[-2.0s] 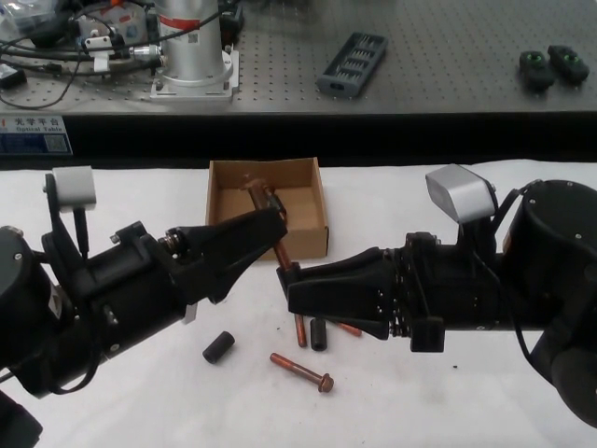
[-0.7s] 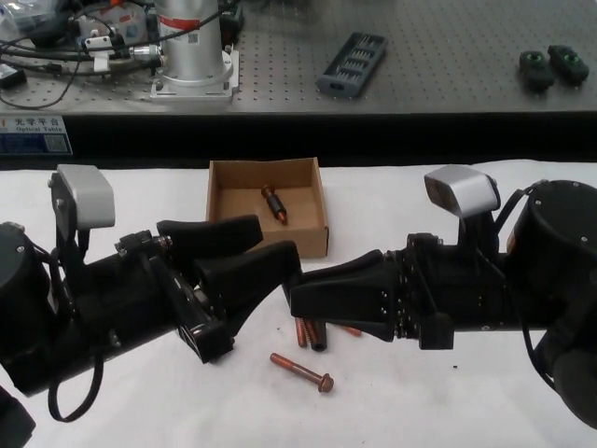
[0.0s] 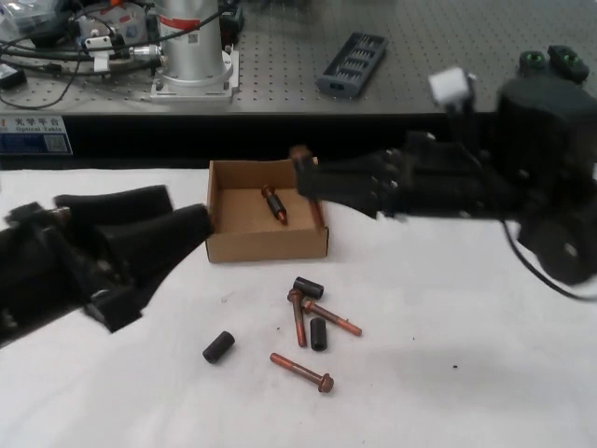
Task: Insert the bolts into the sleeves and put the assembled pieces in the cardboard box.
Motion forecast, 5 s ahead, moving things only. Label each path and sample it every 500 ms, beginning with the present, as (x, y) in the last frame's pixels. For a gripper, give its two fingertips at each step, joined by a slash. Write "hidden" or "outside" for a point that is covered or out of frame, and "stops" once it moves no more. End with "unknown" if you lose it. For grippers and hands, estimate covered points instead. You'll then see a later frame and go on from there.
copper bolt: (309, 188) (264, 168) hidden hidden hidden hidden hidden hidden hidden hidden hidden
black sleeve: (306, 176) (263, 161) (247, 186) (231, 211) (221, 226) stops
copper bolt: (303, 372) (303, 372) (303, 372) (303, 372) (303, 372) (303, 372) (303, 372) (305, 371) (310, 367) (312, 362) (307, 376)
robot's left gripper: (174, 204)/(203, 217) (71, 286)/(113, 305) (37, 298)/(84, 316) (41, 302)/(84, 315) (106, 269)/(144, 282) (57, 292)/(99, 308) (20, 301)/(65, 316) (30, 304)/(73, 319) (30, 304)/(73, 319) (28, 312)/(71, 327) (27, 295)/(71, 310)
robot's right gripper: (307, 181)/(310, 179) (259, 158)/(263, 160) (261, 166)/(283, 171) (288, 215)/(307, 211) (320, 277)/(341, 273) (261, 323)/(285, 319) (268, 344)/(288, 339) (296, 355)/(311, 342) (300, 372)/(314, 359) (342, 361)/(348, 352) (349, 376)/(352, 367)

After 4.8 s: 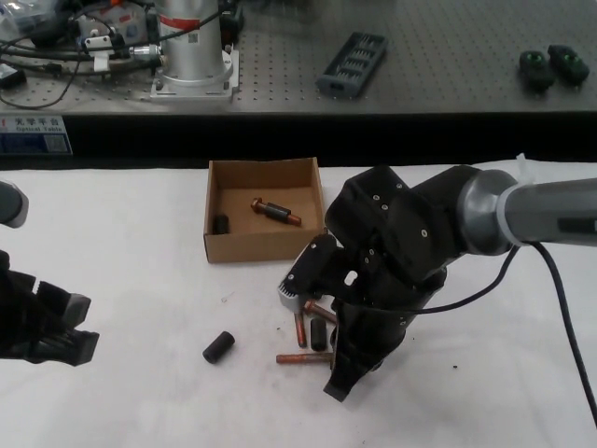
copper bolt: (312, 358) (300, 403) (288, 446) (283, 429) (283, 429) (283, 429) (283, 429) (283, 429) (283, 429) (277, 389) (272, 350)
robot's left gripper: (27, 295)/(71, 310) (28, 295)/(72, 310) (43, 319)/(83, 339) (68, 318)/(105, 337) (178, 352)/(214, 370) (227, 334)/(263, 350) (269, 384)/(301, 398) (253, 413)/(286, 429) (276, 425)/(307, 445) (275, 439)/outside (281, 362)/(289, 366)
robot's right gripper: (342, 363)/(346, 355) (337, 410)/(337, 400) (316, 432)/(315, 404) (274, 347)/(281, 327) (334, 237)/(351, 229) (423, 304)/(434, 300) (441, 284)/(451, 281) (443, 306)/(453, 303) (443, 306)/(453, 302) (439, 310)/(449, 306) (438, 317)/(449, 314)

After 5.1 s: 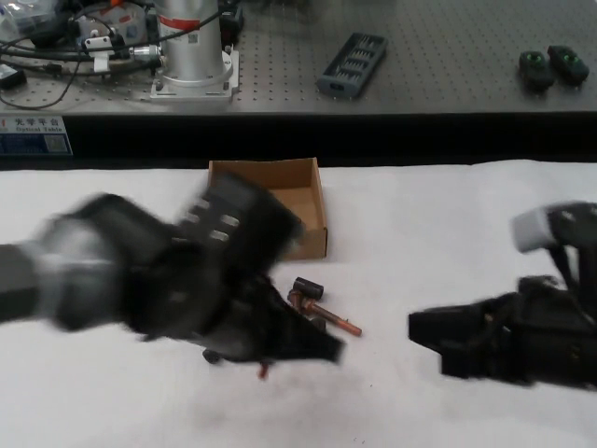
copper bolt: (271, 342) (101, 258) (39, 284) hidden hidden hidden hidden hidden hidden hidden hidden
black sleeve: (218, 347) (218, 347) (218, 347) (219, 346) (220, 344) (226, 340) (229, 343) (229, 332) stops
robot's left gripper: (263, 330)/(271, 332) (111, 263)/(122, 262) (34, 277)/(46, 277) outside outside outside outside outside outside outside outside
robot's right gripper: (419, 319)/(430, 317) (275, 283)/(296, 288) (249, 311)/(272, 323) (211, 345)/(232, 361) (186, 343)/(205, 360) (211, 328)/(228, 346) (203, 353)/(225, 368) (217, 331)/(239, 332) (228, 320)/(256, 313) (212, 316)/(240, 311) (214, 326)/(239, 322)

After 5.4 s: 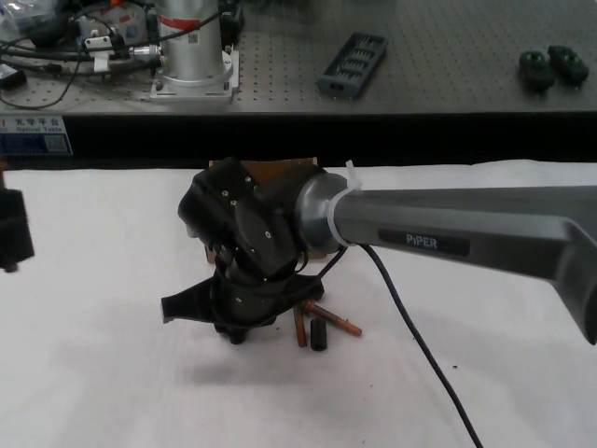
copper bolt: (3, 215) (55, 232) (68, 237) (68, 237) (68, 237) (74, 232) (106, 211) (139, 191) (201, 175) (244, 186) (265, 225)
black sleeve: (234, 329) (248, 342) (277, 367) (279, 369) (281, 370) (283, 370) (297, 370) (310, 370) (317, 347) (309, 324) (292, 304)
robot's left gripper: outside/(7, 212) (48, 230)/(58, 228) (61, 235)/(70, 233) (61, 235)/(70, 233) (61, 235)/(70, 233) (61, 235)/(70, 233) (43, 178)/(52, 177) (127, 194)/(134, 192) (210, 174)/(216, 173) (250, 177)/(255, 175) (270, 231)/(275, 229)
robot's right gripper: (222, 325)/(234, 323) (239, 339)/(248, 336) (266, 373)/(276, 368) (263, 380)/(284, 370) (274, 384)/(287, 377) (276, 378)/(286, 372) (283, 321)/(293, 316) (305, 362)/(313, 357) (313, 362)/(320, 357) (297, 340)/(302, 334) (289, 327)/(293, 320)

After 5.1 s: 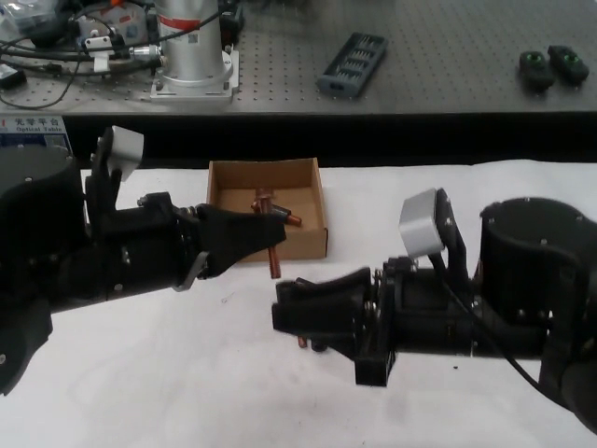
copper bolt: (270, 233) (277, 241) (279, 214) (302, 230) (305, 228) (293, 214) (281, 199) (284, 201) (290, 207) (296, 213) (300, 218)
black sleeve: (288, 301) (298, 273) (307, 304) (310, 290) (311, 285) (311, 287) (311, 290) (309, 288) (308, 286) (306, 283) (305, 281)
robot's left gripper: (274, 234)/(279, 233) (279, 239)/(283, 237) (281, 216)/(285, 215) (305, 224)/(309, 222) (311, 236)/(315, 234) (283, 221)/(288, 220) (280, 204)/(285, 205) (289, 197)/(293, 198) (296, 207)/(300, 208) (300, 202)/(304, 202) (303, 213)/(306, 214)
robot's right gripper: (286, 320)/(290, 313) (289, 284)/(294, 278) (301, 312)/(306, 306) (305, 300)/(310, 294) (307, 290)/(312, 284) (301, 316)/(306, 310) (304, 302)/(308, 296) (305, 301)/(308, 295) (303, 294)/(306, 288) (302, 296)/(305, 289) (300, 292)/(302, 286)

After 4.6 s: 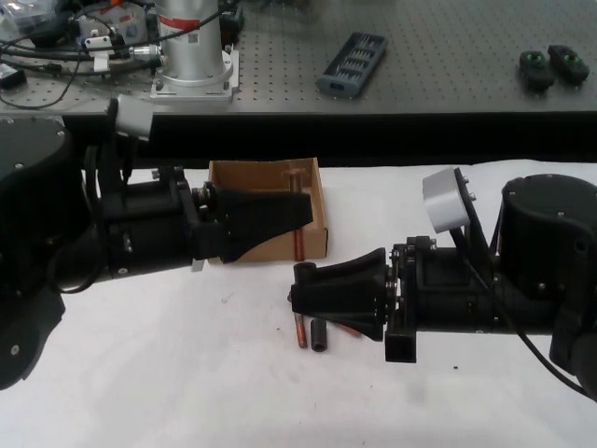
copper bolt: (298, 214) (301, 219) (302, 221) (300, 219) (300, 220) (299, 228) (298, 249) (291, 250) (275, 219) (258, 189) (259, 186)
black sleeve: (306, 283) (305, 281) (303, 276) (301, 265) (300, 259) (300, 257) (299, 258) (291, 245) (274, 212) (257, 180) (257, 178)
robot's left gripper: (301, 204)/(304, 204) (303, 213)/(306, 214) (308, 223)/(311, 223) (308, 215)/(312, 216) (307, 219)/(311, 221) (307, 220)/(311, 223) (302, 220)/(312, 227) (261, 218)/(273, 232) (233, 259)/(243, 272) (143, 246)/(157, 250) (93, 279)/(113, 274)
robot's right gripper: (300, 293)/(304, 287) (299, 291)/(302, 285) (295, 278)/(298, 272) (294, 275)/(297, 269) (292, 261)/(295, 256) (292, 260)/(295, 254) (293, 262)/(296, 257) (292, 262)/(295, 257) (292, 261)/(295, 256) (258, 184)/(263, 183) (249, 173)/(255, 173)

